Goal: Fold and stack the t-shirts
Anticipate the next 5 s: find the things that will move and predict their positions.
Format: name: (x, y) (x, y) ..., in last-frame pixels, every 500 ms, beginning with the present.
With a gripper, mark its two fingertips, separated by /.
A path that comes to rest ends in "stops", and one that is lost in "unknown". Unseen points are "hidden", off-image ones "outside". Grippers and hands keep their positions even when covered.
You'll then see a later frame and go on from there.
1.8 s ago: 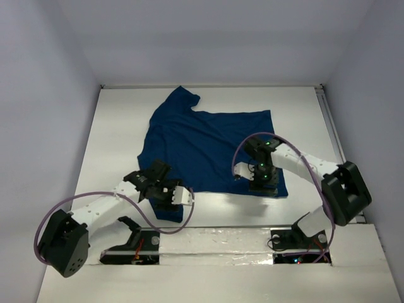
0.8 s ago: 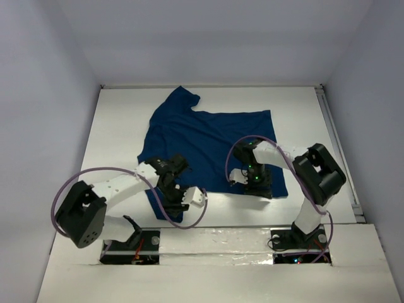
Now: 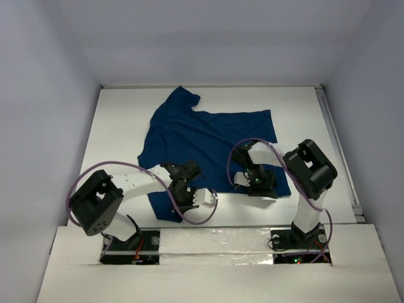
dark blue t-shirt: (206, 153) (206, 153) (206, 153) (205, 153) (204, 152) (204, 152) (204, 152) (204, 150) (203, 144) (204, 139) (205, 136)
left gripper: (175, 213)/(182, 212) (173, 208)/(177, 206) (170, 189)/(175, 188) (168, 180)/(174, 178) (170, 198)/(182, 194) (172, 208)/(185, 203) (172, 205)/(177, 203) (170, 190)/(175, 189) (166, 173)/(170, 172) (170, 152)/(174, 151) (173, 139)/(177, 138)
right gripper: (260, 196)/(276, 198) (263, 193)/(273, 194) (263, 190)/(271, 191) (263, 187)/(268, 188) (261, 187)/(266, 187) (259, 186)/(264, 186) (258, 185)/(263, 186) (261, 181)/(266, 182) (267, 168)/(271, 169) (266, 156)/(271, 157) (264, 149)/(269, 150)

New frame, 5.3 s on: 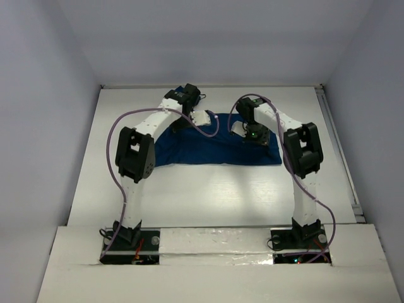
left gripper: (174, 133)/(178, 131) (175, 137)/(188, 134) (174, 138)/(189, 135) (175, 142)/(189, 138) (176, 145)/(190, 141) (176, 145)/(190, 141) (176, 144)/(190, 139) (176, 140)/(190, 135) (173, 124)/(183, 121) (172, 151)/(174, 150) (169, 161)/(172, 161)
right gripper: (263, 145)/(268, 146) (254, 139)/(265, 143) (256, 141)/(270, 145) (260, 151)/(273, 155) (261, 155)/(274, 158) (261, 146)/(273, 149) (261, 138)/(272, 141) (262, 139)/(273, 143) (259, 126)/(267, 128) (254, 143)/(257, 143) (249, 161)/(252, 162)

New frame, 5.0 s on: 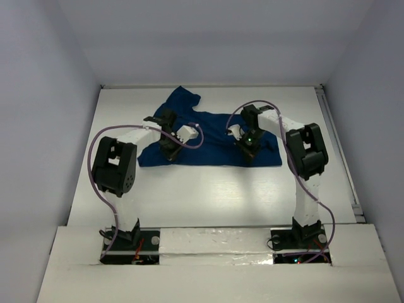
dark blue t-shirt: (205, 136) (204, 143) (205, 155) (205, 155) (205, 157) (205, 160) (205, 166) stops
left gripper: (169, 161)/(172, 161) (164, 172)/(167, 172) (160, 195)/(163, 195) (159, 162)/(162, 162) (167, 167)/(170, 167) (166, 177)/(169, 177) (161, 187)/(164, 187) (165, 152)/(179, 144) (177, 137)/(189, 128) (179, 125)/(191, 114) (179, 124)/(191, 113)
right gripper: (249, 161)/(252, 162) (251, 170)/(254, 170) (254, 181)/(258, 181) (254, 151)/(258, 151) (252, 161)/(255, 160) (255, 171)/(258, 171) (257, 179)/(260, 179) (243, 149)/(252, 150) (254, 141)/(263, 139) (269, 136)/(280, 132) (267, 135)/(276, 131)

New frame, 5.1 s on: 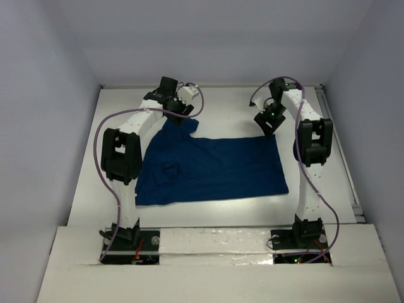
dark blue t-shirt: (205, 166) (205, 166) (205, 166) (205, 166) (205, 166) (205, 166) (205, 166) (205, 166) (205, 166) (207, 170) (209, 173)
left gripper: (179, 124)/(191, 112) (177, 123)/(190, 111) (181, 119)/(191, 111) (177, 115)/(186, 112) (172, 113)/(181, 114) (172, 114)/(178, 114) (171, 114)/(174, 114) (168, 114)/(171, 114) (162, 118)/(165, 117) (155, 133)/(158, 131) (147, 146)/(150, 143)
right gripper: (266, 135)/(276, 131) (271, 138)/(274, 137) (271, 140)/(274, 139) (271, 141)/(274, 141) (271, 142)/(274, 142) (271, 143)/(274, 142) (271, 143)/(274, 142) (273, 140)/(275, 139) (276, 138)/(278, 138) (279, 145)/(282, 144) (282, 147)/(284, 146)

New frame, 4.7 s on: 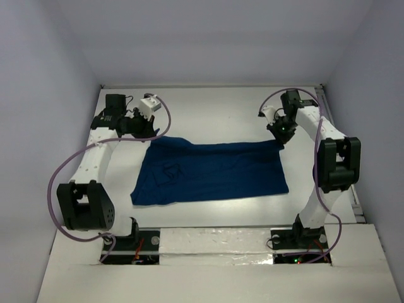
dark blue t-shirt: (208, 171) (209, 174) (209, 177) stops
left gripper: (151, 137)/(154, 134) (145, 152)/(147, 149) (141, 162)/(143, 159) (138, 171)/(140, 169) (134, 184)/(142, 179) (129, 187)/(142, 179) (136, 177)/(143, 175) (154, 180)/(158, 179) (162, 174)/(166, 174) (166, 170)/(170, 170) (168, 170)/(172, 169)
right gripper: (281, 145)/(283, 144) (282, 148)/(285, 148) (283, 157)/(285, 156) (284, 165)/(287, 165) (284, 176)/(290, 174) (283, 175)/(291, 173) (282, 169)/(285, 169) (272, 174)/(275, 173) (262, 175)/(265, 174) (253, 173)/(256, 173) (248, 174)/(251, 174)

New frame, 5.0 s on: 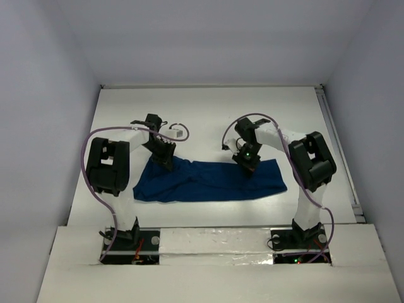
dark blue t-shirt: (208, 179) (207, 174) (207, 172) (207, 172) (208, 171) (208, 169) (210, 166) stops
left gripper: (168, 170)/(172, 169) (173, 133)/(176, 133) (172, 125)/(175, 125) (169, 144)/(172, 144) (169, 152)/(173, 151) (172, 149)/(175, 148) (176, 136)/(180, 136) (180, 127)/(184, 126) (176, 141)/(180, 140) (176, 146)/(179, 146) (181, 139)/(184, 139)
right gripper: (248, 174)/(251, 174) (248, 176)/(251, 175) (249, 165)/(252, 164) (237, 170)/(241, 169) (228, 178)/(231, 177) (226, 177)/(230, 176) (221, 173)/(224, 173) (211, 168)/(215, 168) (221, 173)/(224, 173) (224, 176)/(227, 175) (218, 176)/(221, 175)

